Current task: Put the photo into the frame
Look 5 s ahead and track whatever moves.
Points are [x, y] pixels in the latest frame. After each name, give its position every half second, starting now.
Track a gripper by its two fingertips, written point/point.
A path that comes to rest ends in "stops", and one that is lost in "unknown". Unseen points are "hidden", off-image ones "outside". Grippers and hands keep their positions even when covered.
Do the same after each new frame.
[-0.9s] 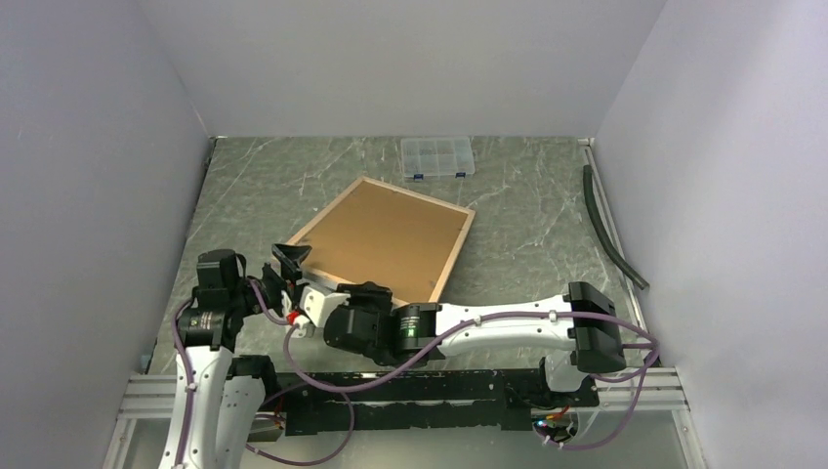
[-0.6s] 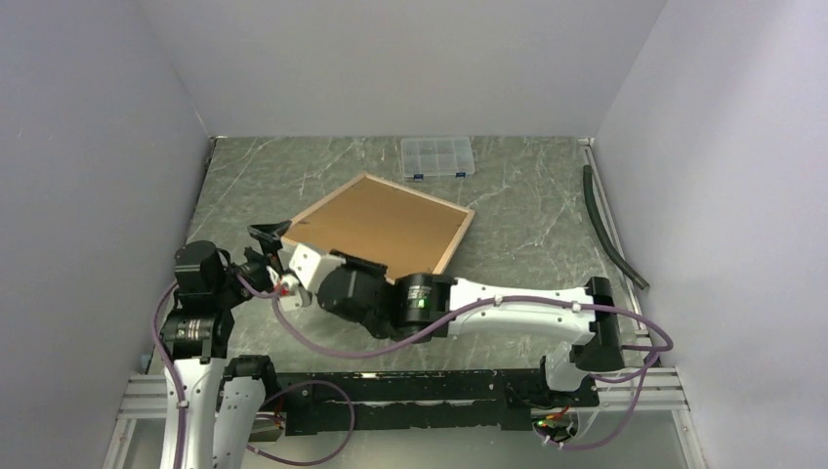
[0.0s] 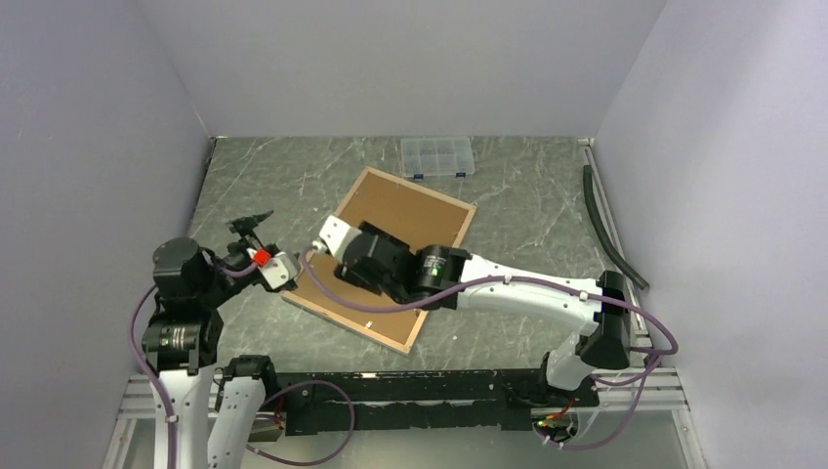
wooden picture frame with photo: [383, 255] [383, 255] [383, 255] [383, 255] [383, 255] [382, 254] [378, 247] [376, 244] [372, 239] [367, 236] [361, 233]
robot's left gripper: [273, 211]/[298, 250] [292, 231]/[308, 266] [294, 244]/[307, 278] [298, 265]/[305, 301] [302, 270]/[307, 306] [310, 279]/[308, 314] [320, 271]/[318, 298] [319, 266]/[319, 271] [316, 263]/[316, 269] [314, 257]/[314, 268] [291, 211]/[303, 249]
robot's right gripper: [368, 267]/[382, 243] [406, 264]/[440, 241] [410, 293]/[441, 271] [374, 346]/[383, 322] [379, 340]/[382, 332] [379, 336]/[381, 331] [369, 328]/[372, 323] [360, 330]/[378, 293] [376, 332]/[388, 293] [376, 309]/[383, 288] [345, 286]/[355, 263]

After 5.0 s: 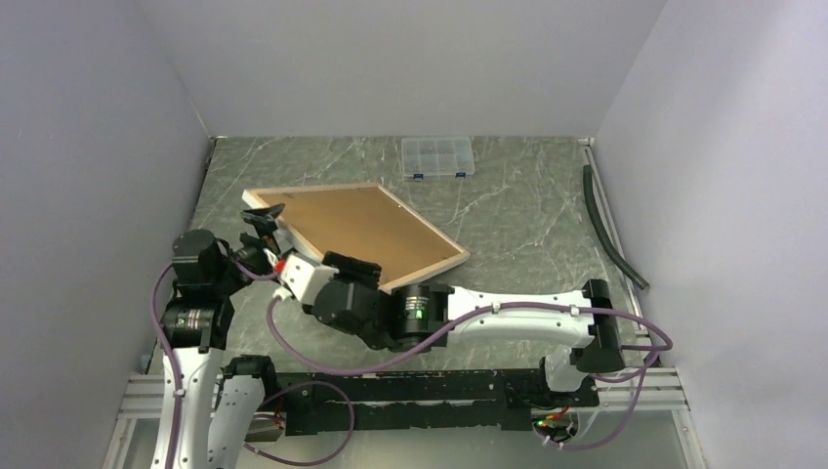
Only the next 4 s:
wooden picture frame with photo: [361, 233] [379, 188] [454, 172] [425, 209] [397, 244] [392, 259] stops
robot's left gripper: [284, 205]/[300, 243] [226, 145]/[271, 177] [246, 148]/[286, 177] [264, 167]/[298, 195] [274, 195]/[302, 222] [266, 209]/[294, 229] [267, 218]/[294, 231] [269, 245]/[297, 251] [263, 234]/[293, 236]
robot's right gripper: [338, 280]/[350, 256] [347, 180]/[369, 162] [481, 144]/[503, 144] [490, 211]/[497, 213] [476, 260]/[482, 263] [472, 272]/[488, 279] [492, 241]/[524, 251] [544, 229]/[578, 247] [541, 231]/[575, 244]

